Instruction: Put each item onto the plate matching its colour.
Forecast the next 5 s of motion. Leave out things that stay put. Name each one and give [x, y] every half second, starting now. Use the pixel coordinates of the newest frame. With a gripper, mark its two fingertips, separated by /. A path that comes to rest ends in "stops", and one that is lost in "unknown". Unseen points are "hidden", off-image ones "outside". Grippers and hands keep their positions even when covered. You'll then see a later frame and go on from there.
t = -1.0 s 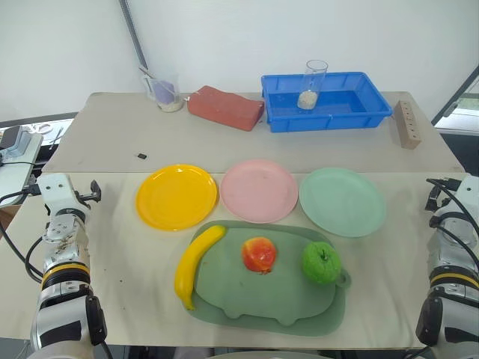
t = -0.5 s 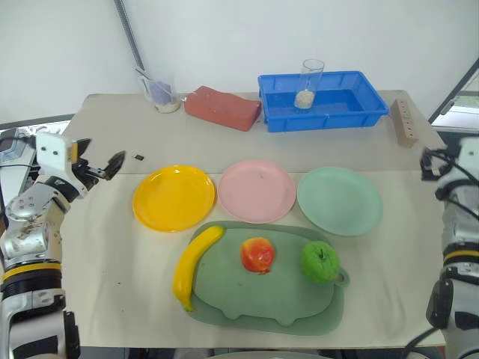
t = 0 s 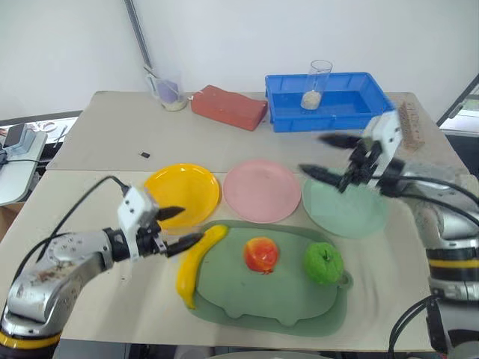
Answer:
yellow banana: [194, 261] [198, 260] [194, 254] [180, 193] [178, 184] [169, 181] stops
red-yellow pomegranate: [260, 255] [260, 255] [260, 255] [260, 255] [260, 255] [260, 255] [261, 255] [261, 247] [250, 210] [253, 182] [267, 189]
left gripper: [204, 234]/[186, 209] [213, 262]/[195, 238] [207, 251]/[196, 239] [189, 189]/[176, 183] [205, 181]/[188, 164] [229, 205]/[218, 173] [254, 269]/[259, 228] [262, 258]/[267, 223] [255, 219]/[254, 192] [260, 187]/[251, 163] [263, 181]/[253, 151]
right gripper: [299, 166]/[318, 138] [266, 240]/[266, 197] [264, 238]/[266, 194] [247, 193]/[260, 156] [253, 192]/[268, 158] [274, 218]/[286, 182] [304, 274]/[309, 229] [308, 274]/[315, 229] [299, 241]/[311, 201] [292, 211]/[310, 177] [296, 213]/[315, 180]

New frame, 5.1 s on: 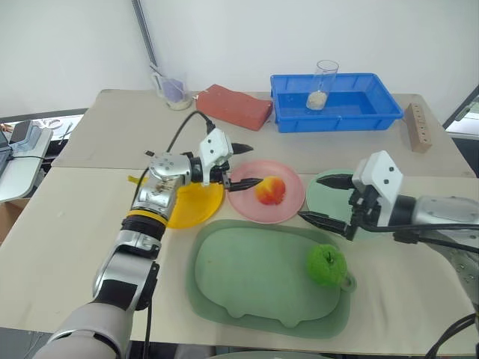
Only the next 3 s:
green apple: [325, 264] [323, 262] [321, 260] [320, 257] [328, 234] [339, 207] [345, 189]
left gripper: [263, 179]/[254, 148] [256, 210]/[256, 172] [256, 242]/[263, 200] [257, 274]/[271, 227] [262, 248]/[269, 204] [268, 217]/[266, 176] [259, 184]/[246, 150]
right gripper: [297, 213]/[316, 181] [311, 238]/[326, 207] [315, 255]/[326, 225] [318, 271]/[326, 244] [326, 245]/[340, 222] [338, 214]/[359, 195] [350, 197]/[373, 179]

